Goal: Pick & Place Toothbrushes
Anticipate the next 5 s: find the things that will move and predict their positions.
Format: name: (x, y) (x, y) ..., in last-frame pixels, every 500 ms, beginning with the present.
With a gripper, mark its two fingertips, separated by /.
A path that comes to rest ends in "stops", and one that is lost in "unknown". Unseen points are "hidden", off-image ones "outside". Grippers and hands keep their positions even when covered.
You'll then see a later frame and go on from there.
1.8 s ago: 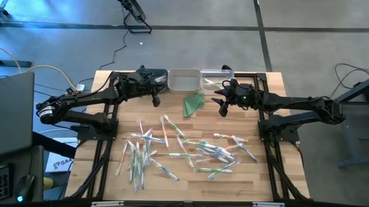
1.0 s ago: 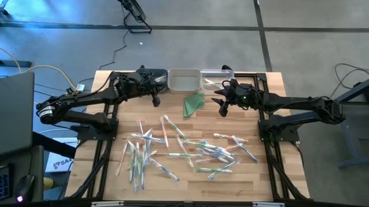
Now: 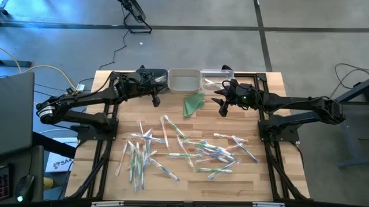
robot's right gripper: (211, 98)/(214, 92) (211, 98)/(214, 93) (211, 98)/(214, 93) (211, 98)/(214, 92) (210, 99)/(213, 93) (213, 99)/(216, 94) (217, 109)/(220, 104) (218, 111)/(221, 106) (219, 112)/(223, 108) (224, 123)/(228, 120) (231, 140)/(236, 137)

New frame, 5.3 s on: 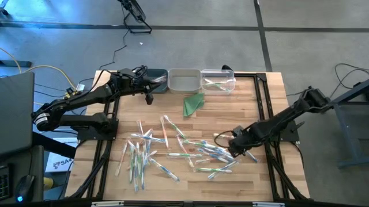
blue wrapped toothbrush: (244, 148) (245, 149) (243, 149) (241, 148) (237, 136) (218, 111) (202, 90) (198, 79) (189, 74) (186, 75) (187, 78)
robot's left gripper: (160, 84)/(160, 84) (160, 84)/(160, 84) (160, 84)/(160, 84) (160, 84)/(160, 84) (160, 84)/(160, 84) (161, 84)/(161, 84) (165, 82)/(165, 82) (166, 83)/(166, 83) (164, 80)/(164, 80) (161, 76)/(161, 76) (161, 76)/(161, 76)
robot's right gripper: (238, 149)/(243, 146) (243, 151)/(248, 148) (243, 150)/(245, 148) (243, 148)/(244, 148) (240, 140)/(241, 140) (218, 111)/(218, 111) (199, 91)/(199, 90) (193, 83)/(193, 83) (188, 73)/(188, 72) (186, 75)/(186, 75) (188, 81)/(188, 81)

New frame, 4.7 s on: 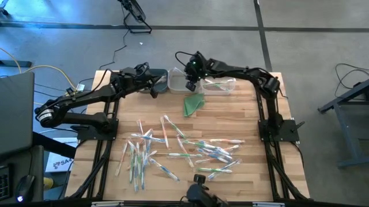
blue wrapped toothbrush: (187, 76) (187, 79) (185, 82) stops
robot's left gripper: (161, 76)/(161, 76) (161, 76)/(161, 76) (161, 76)/(161, 76) (161, 77)/(161, 77) (160, 81)/(160, 81) (161, 82)/(161, 82) (163, 91)/(163, 91) (163, 94)/(163, 94) (158, 95)/(158, 95) (158, 95)/(158, 95) (157, 97)/(157, 97)
robot's right gripper: (186, 79)/(187, 78) (189, 81)/(189, 81) (188, 83)/(189, 79) (185, 80)/(187, 76) (184, 79)/(187, 76) (190, 89)/(191, 85) (193, 100)/(193, 100) (200, 92)/(200, 92) (205, 76)/(205, 76) stops

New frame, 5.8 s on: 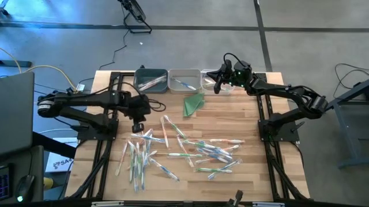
robot's left gripper: (145, 120)/(145, 120) (145, 121)/(145, 123) (147, 126)/(147, 131) (146, 133)/(146, 137) (148, 134)/(149, 138) (149, 134)/(149, 139) (149, 137)/(149, 141) (149, 135)/(149, 140) stops

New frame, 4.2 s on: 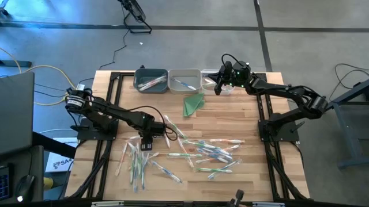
blue wrapped toothbrush: (146, 136) (146, 136) (145, 136) (148, 122) (152, 108) (156, 91) (164, 82) (173, 79) (180, 78) (184, 81) (187, 83)
robot's left gripper: (149, 135)/(149, 140) (148, 135)/(148, 140) (149, 137)/(149, 137) (151, 122)/(151, 122) (155, 108)/(155, 109) (155, 94)/(155, 95) (179, 70)/(179, 71) (179, 75)/(179, 75) (183, 76)/(183, 76) (188, 80)/(188, 80) (189, 82)/(189, 82)
robot's right gripper: (208, 76)/(208, 76) (208, 76)/(208, 76) (208, 76)/(208, 76) (208, 76)/(208, 76) (209, 80)/(209, 80) (209, 80)/(209, 80) (208, 81)/(208, 81) (203, 83)/(203, 83) (200, 75)/(200, 75) (197, 81)/(198, 76) (190, 84)/(191, 79)

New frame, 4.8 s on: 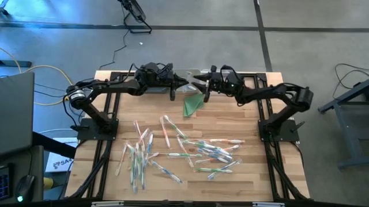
blue wrapped toothbrush: (187, 83) (187, 83) (187, 83) (187, 83) (187, 83) (187, 83) (188, 83) (189, 81) (188, 75) (184, 71) (184, 72)
robot's left gripper: (189, 82)/(189, 82) (189, 82)/(189, 82) (189, 82)/(189, 82) (190, 82)/(190, 83) (189, 83)/(190, 83) (189, 81)/(190, 85) (189, 79)/(190, 86) (186, 78)/(188, 84) (165, 75)/(167, 81) (165, 81)/(167, 87) (165, 82)/(167, 88)
robot's right gripper: (192, 82)/(193, 77) (189, 81)/(190, 76) (187, 85)/(188, 79) (187, 83)/(188, 79) (188, 81)/(188, 80) (188, 81)/(188, 80) (188, 79)/(188, 79) (189, 78)/(189, 78) (187, 75)/(187, 74) (182, 67)/(182, 67) (181, 70)/(181, 69)

